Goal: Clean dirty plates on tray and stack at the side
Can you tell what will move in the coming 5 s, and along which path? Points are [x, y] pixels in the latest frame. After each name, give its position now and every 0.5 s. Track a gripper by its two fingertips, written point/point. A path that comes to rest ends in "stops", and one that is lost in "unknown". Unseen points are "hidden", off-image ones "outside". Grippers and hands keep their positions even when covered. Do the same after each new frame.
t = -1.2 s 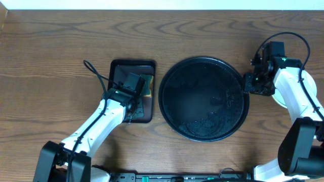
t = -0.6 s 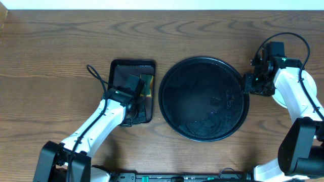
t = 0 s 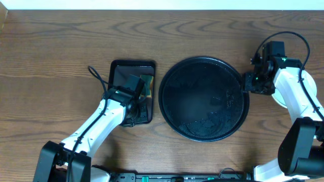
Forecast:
robot's left gripper: [141, 118]/[142, 118] [138, 99]/[141, 99] [137, 99]/[140, 99] [137, 99]/[140, 99] [132, 97]/[145, 97] [126, 96]/[145, 95] stops
robot's right gripper: [242, 88]/[256, 89] [238, 90]/[253, 90] [236, 96]/[248, 96] [232, 96]/[244, 95] [234, 85]/[250, 84] [234, 73]/[258, 72] [234, 73]/[258, 72] [233, 66]/[262, 59] [260, 90]/[304, 80] [239, 101]/[273, 95] [230, 107]/[258, 101]

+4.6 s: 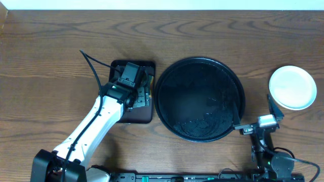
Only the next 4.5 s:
robot's left gripper: [126, 95]/[145, 95] [126, 95]/[145, 95] [126, 95]/[145, 95] [108, 78]/[131, 75] [60, 115]/[83, 104] [71, 99]/[90, 95] [83, 106]/[101, 100] stops
robot's right gripper: [236, 102]/[267, 96] [230, 107]/[258, 101] stops

